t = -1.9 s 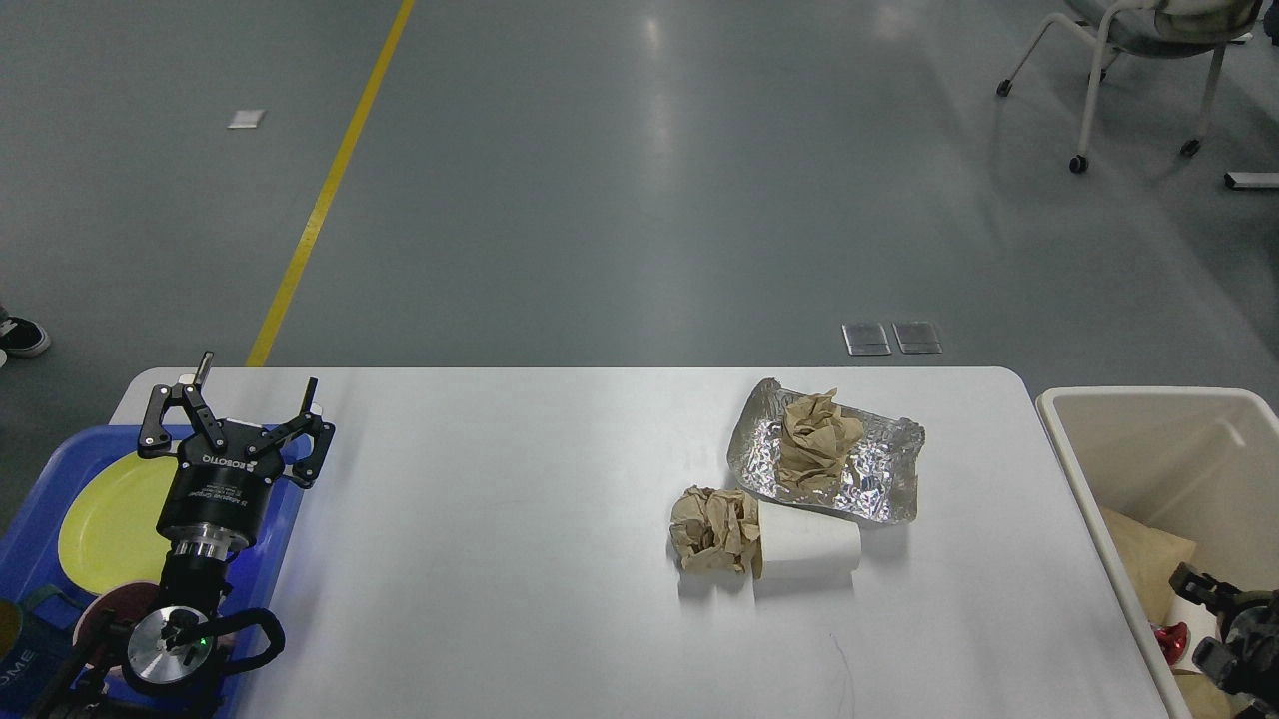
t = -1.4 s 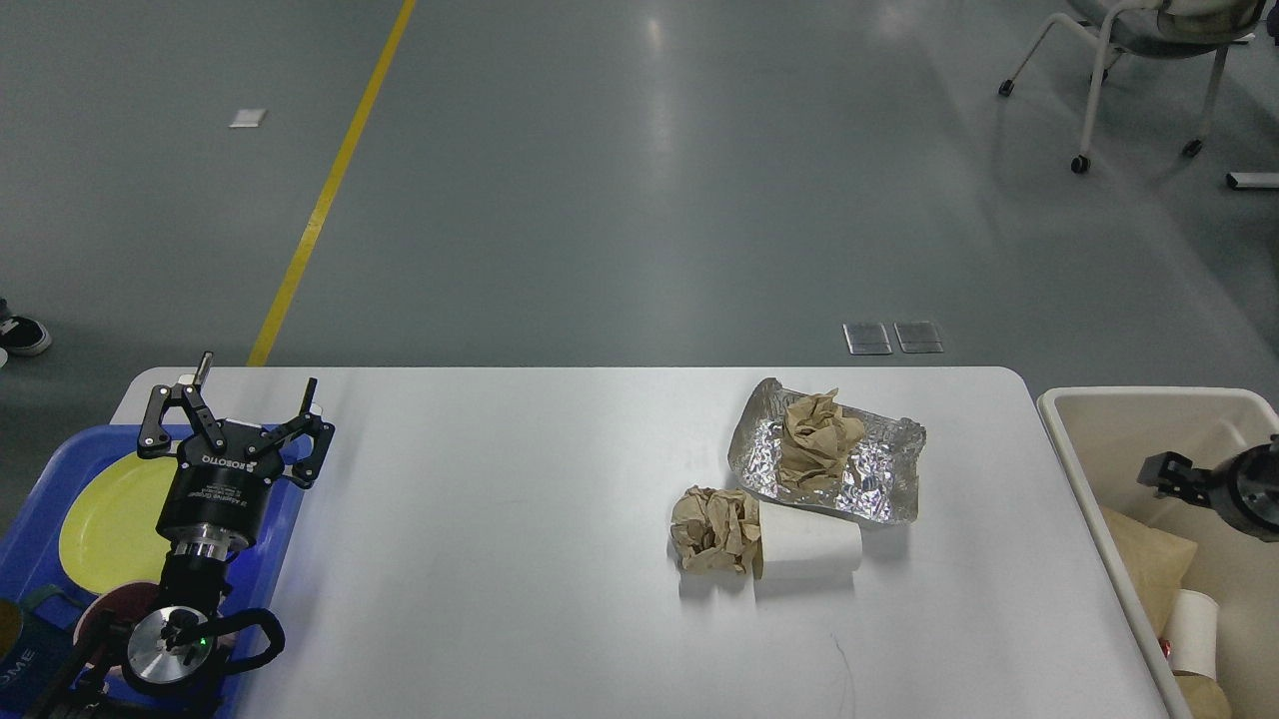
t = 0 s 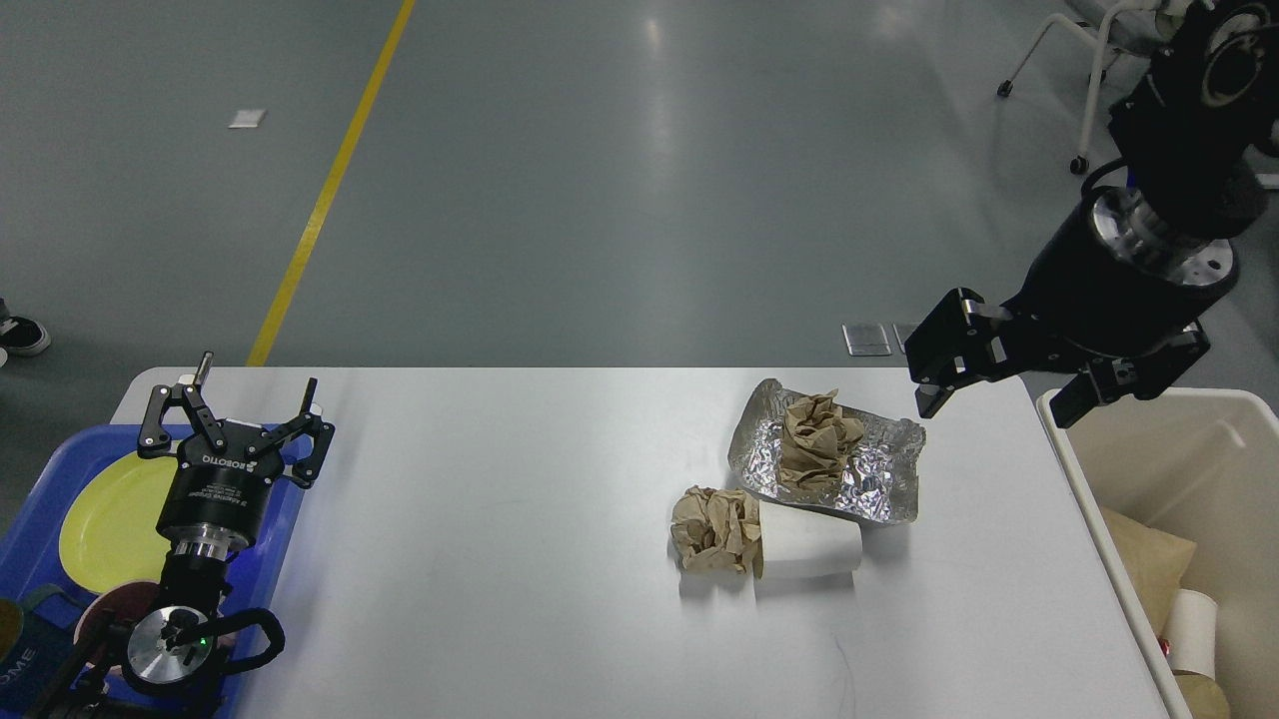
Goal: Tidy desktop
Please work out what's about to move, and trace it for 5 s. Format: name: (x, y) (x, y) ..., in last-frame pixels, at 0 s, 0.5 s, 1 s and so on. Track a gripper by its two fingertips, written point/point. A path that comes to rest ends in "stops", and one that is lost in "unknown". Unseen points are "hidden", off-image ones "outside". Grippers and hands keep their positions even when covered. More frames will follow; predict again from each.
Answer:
white paper cup: (809, 543) (809, 543) (809, 543) (809, 543) (809, 543) (809, 543) (807, 545) (834, 547) (897, 543) (936, 509) (1026, 487)
robot's right gripper: (929, 413)/(1053, 419) (840, 402)/(917, 468) (832, 468)/(874, 554) (806, 510)/(832, 590) (802, 510)/(823, 588) (809, 513)/(827, 585) (814, 540)/(820, 564) (855, 550)/(855, 550) (886, 553)/(886, 553) (948, 461)/(948, 461) (1063, 422)/(1063, 422)

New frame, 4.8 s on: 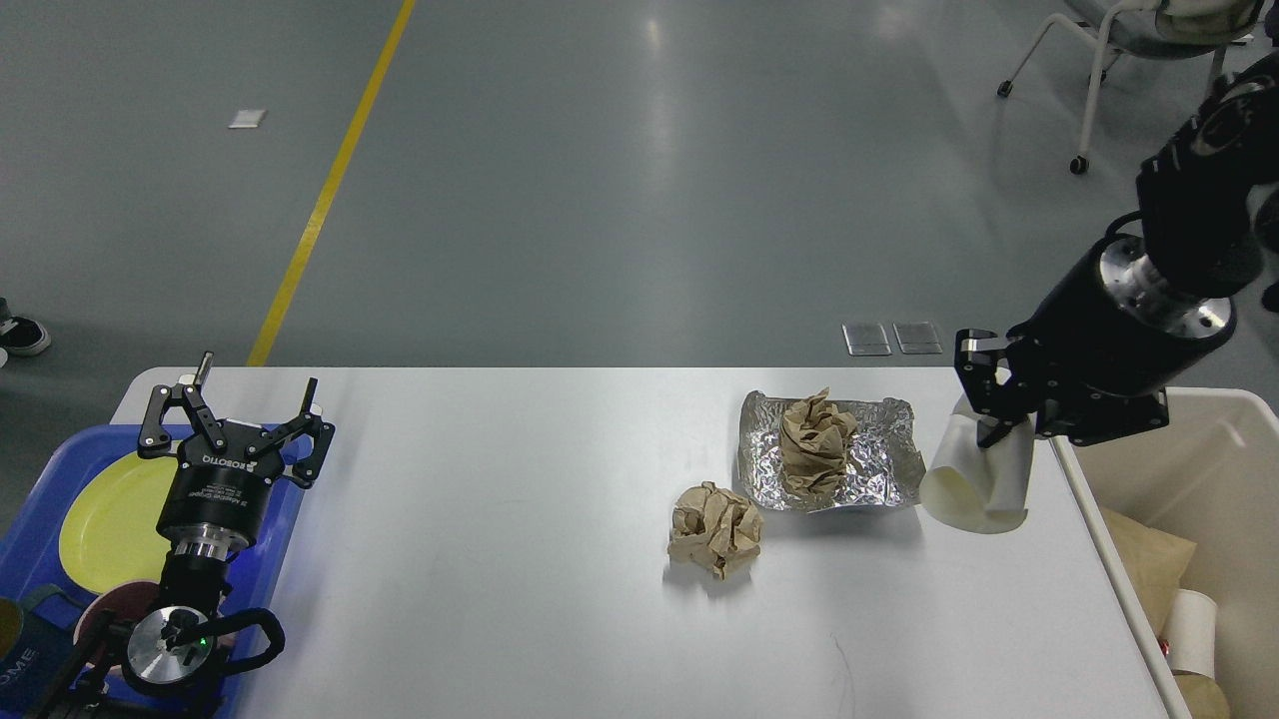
white paper cup: (979, 471) (1106, 515) (1232, 559) (1239, 621) (1193, 629) (1191, 647) (1196, 681) (1202, 701) stops
robot's right gripper: (974, 447)/(974, 447) (1269, 421)/(1269, 421) outside outside (1266, 631)/(1266, 631) (1217, 596)/outside (1210, 582)/outside (1151, 451)/(1251, 486) (1036, 309)/(1158, 322) (992, 364)/(1128, 359) (988, 382)/(1118, 381)

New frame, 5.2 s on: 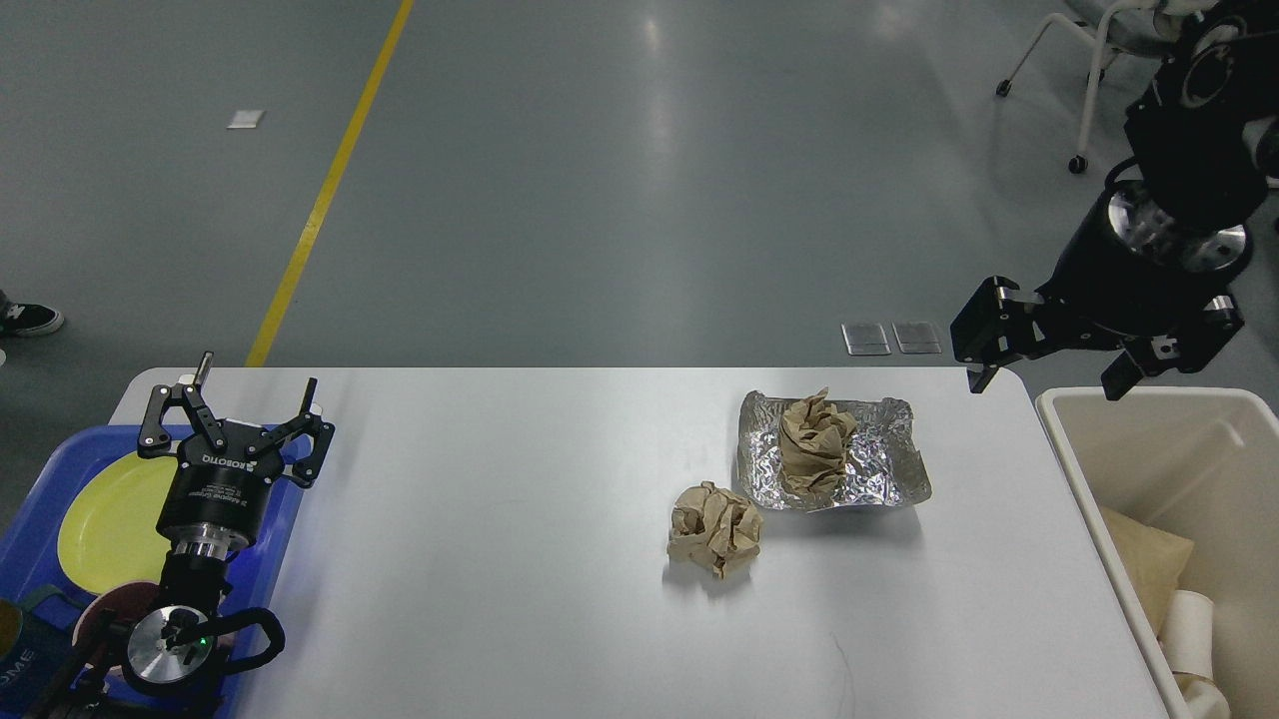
aluminium foil tray: (833, 453) (833, 453) (833, 453) (833, 453) (833, 453) (833, 453) (832, 457) (834, 450) (858, 413) (885, 413) (998, 407)
crumpled brown paper wad: (815, 443) (815, 443) (815, 443) (815, 443) (815, 443) (815, 443) (814, 447) (812, 442) (828, 400) (857, 406) (956, 404)
robot's right gripper: (981, 388)/(1105, 392) (948, 415)/(1039, 457) (840, 454)/(882, 527) (841, 473)/(856, 549) (863, 470)/(875, 545) (856, 512)/(859, 523) (868, 508)/(868, 508) (874, 506)/(874, 506) (941, 450)/(941, 450) (987, 427)/(987, 427) (1057, 428)/(1057, 428)

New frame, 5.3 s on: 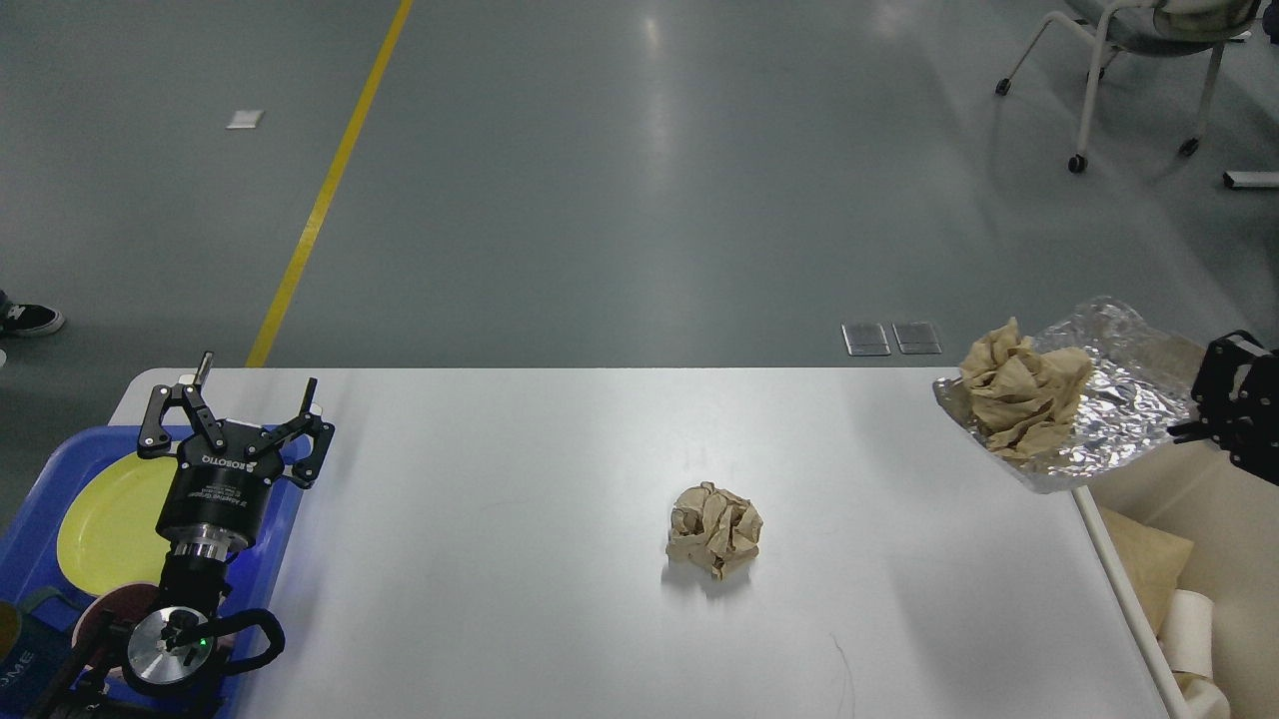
aluminium foil tray: (1081, 395) (1231, 481) (1257, 581) (1221, 623) (1186, 615) (1173, 594) (1151, 589) (1148, 585) stops
crumpled brown paper wad: (1025, 391) (1184, 471) (1210, 578) (1177, 648) (1169, 659) hidden hidden hidden hidden hidden hidden
robot's right gripper: (1201, 433)/(1201, 433) outside outside outside (1226, 637)/(1247, 657) (1211, 603)/outside (1213, 561)/outside (1091, 402)/(1186, 449) (938, 310)/(1063, 328) (917, 315)/(1042, 330) (831, 361)/(946, 369)

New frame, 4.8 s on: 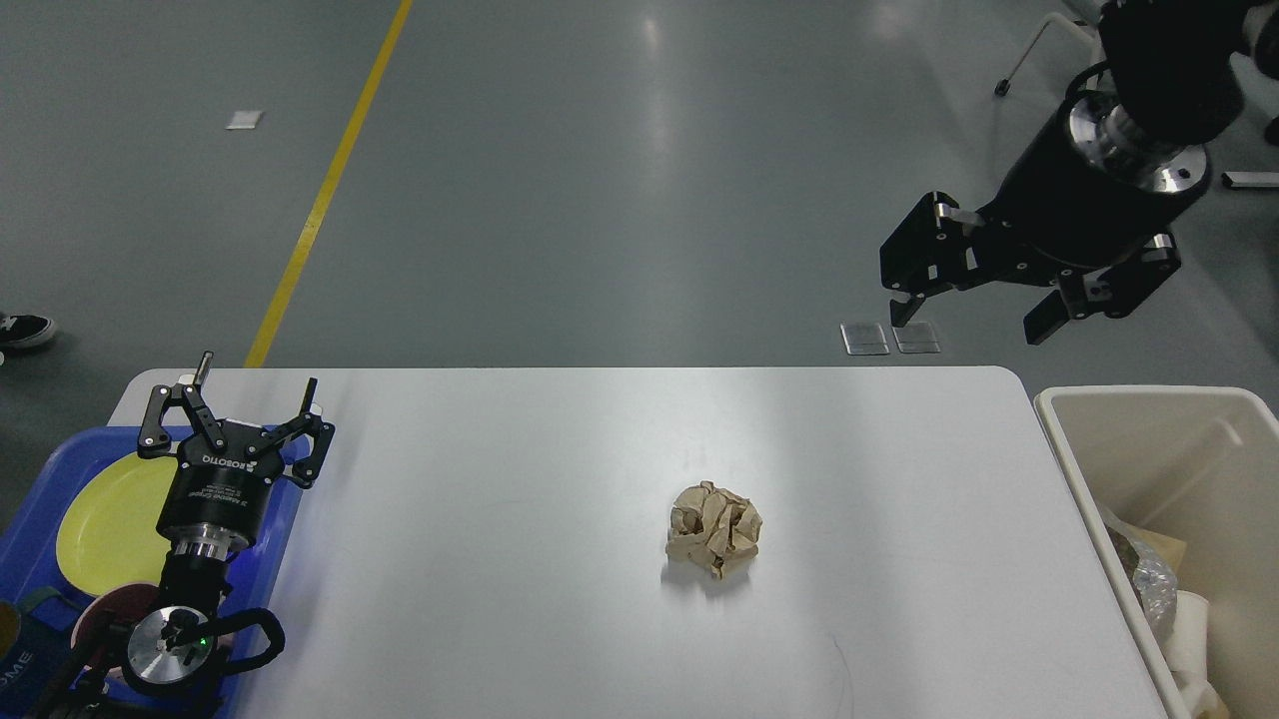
crumpled brown paper ball: (715, 529) (715, 529) (715, 529) (716, 529) (727, 529) (724, 534) (727, 539) (761, 521) (872, 444) (963, 426) (1185, 390)
robot's right gripper: (897, 323)/(1019, 336) (758, 436)/(852, 446) (699, 499)/(779, 512) (676, 500)/(750, 519) (691, 510)/(763, 531) (721, 530)/(721, 530) (729, 530)/(729, 530) (759, 511)/(759, 511) (857, 430)/(857, 430) (912, 408)/(912, 408) (1191, 364)/(1191, 364)

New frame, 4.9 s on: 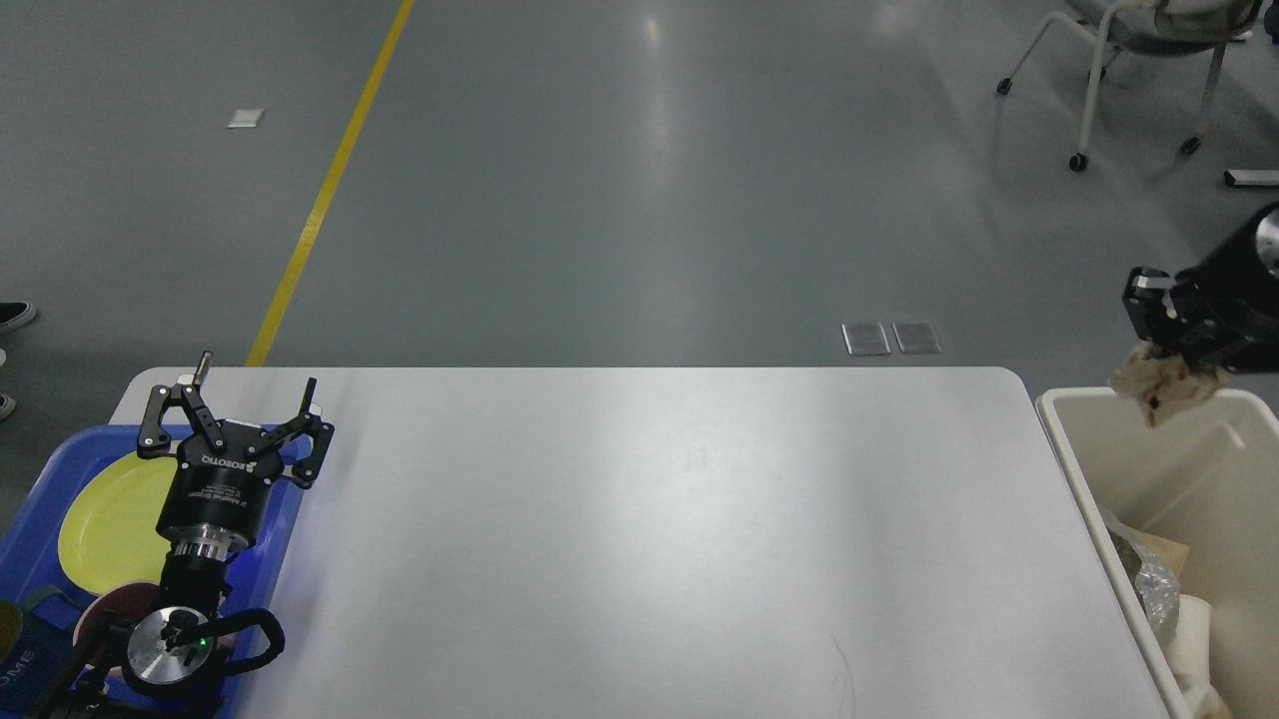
crumpled brown paper ball: (1167, 379) (1264, 434) (1271, 525) (1257, 559) (1189, 600) (1195, 667) (1198, 674) (1199, 675) (1199, 675) hidden hidden
robot's right gripper: (1136, 362)/(1136, 362) outside outside (1240, 566)/(1240, 566) (1216, 536)/outside (1219, 515)/outside (1225, 451)/outside (1130, 289)/(1154, 361) (1027, 166)/(965, 235) (996, 244)/(920, 296) (996, 293)/(926, 344)

